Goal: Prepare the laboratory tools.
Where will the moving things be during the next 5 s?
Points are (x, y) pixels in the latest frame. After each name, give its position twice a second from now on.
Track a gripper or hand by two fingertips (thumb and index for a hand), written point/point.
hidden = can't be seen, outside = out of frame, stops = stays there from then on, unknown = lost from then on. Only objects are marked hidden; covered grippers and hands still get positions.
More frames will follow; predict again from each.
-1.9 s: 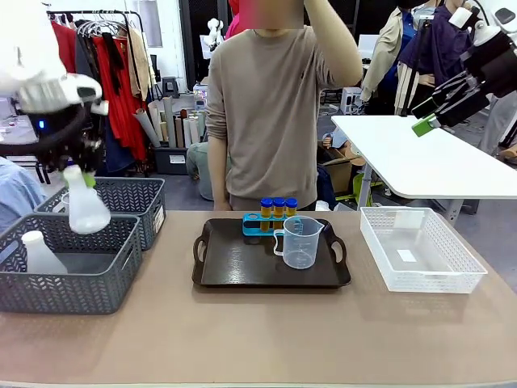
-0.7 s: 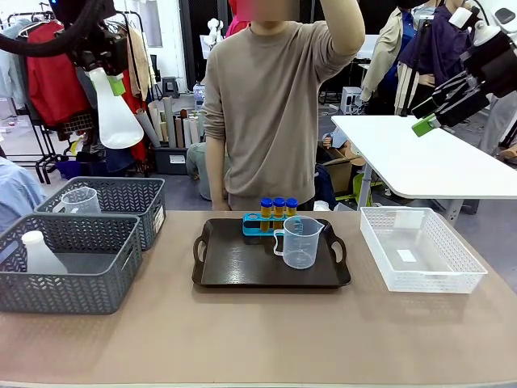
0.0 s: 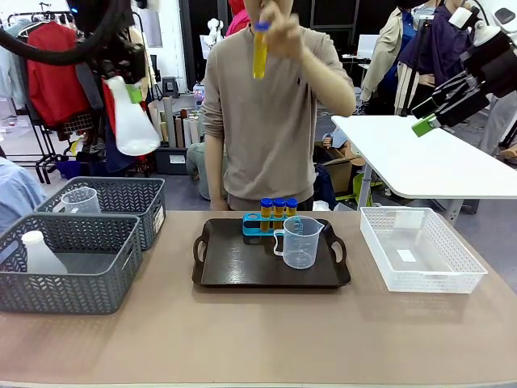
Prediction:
translucent white conical flask: (133, 120) (183, 149) (171, 142) (153, 128) (160, 132) (191, 156) (219, 195) (229, 218) (234, 226) (236, 230) (239, 238)
blue-capped test tube of yellow liquid: (260, 50) (249, 162) (252, 203) (254, 215) stops
human hand on the left: (228, 220)/(221, 230) (228, 219)/(221, 230) (227, 219)/(221, 229) (224, 218)/(217, 229) (219, 219)/(212, 229) (217, 219)/(211, 230) outside outside outside outside outside
human hand on the right: (267, 28)/(262, 19) (254, 149)/(245, 145) (256, 189)/(248, 187) (263, 200)/(258, 203) (292, 200)/(299, 204) (308, 206)/(320, 210) (311, 214)/(321, 221) (310, 217)/(318, 226) (309, 218)/(316, 227) outside outside
robot's left gripper: (140, 103)/(126, 99) (186, 130)/(173, 126) (172, 120)/(158, 117) (155, 108)/(141, 105) (158, 110)/(144, 107) (199, 135)/(186, 132) (225, 183)/(213, 178) (237, 210)/(227, 204) (239, 213)/(230, 207) (244, 219)/(236, 212) (247, 231)/(239, 224)

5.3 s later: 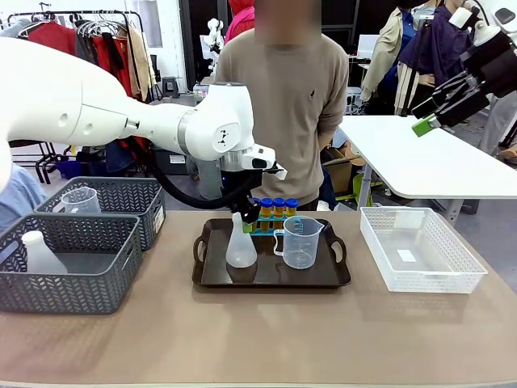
robot's left gripper: (248, 233)/(240, 226) (249, 234)/(241, 227) (250, 235)/(240, 227) (254, 231)/(236, 216) (255, 228)/(236, 212) (255, 228)/(236, 213) (241, 204)/(228, 188) (225, 146)/(211, 139) (207, 106)/(192, 102) (186, 115)/(173, 108) (185, 113)/(174, 105)

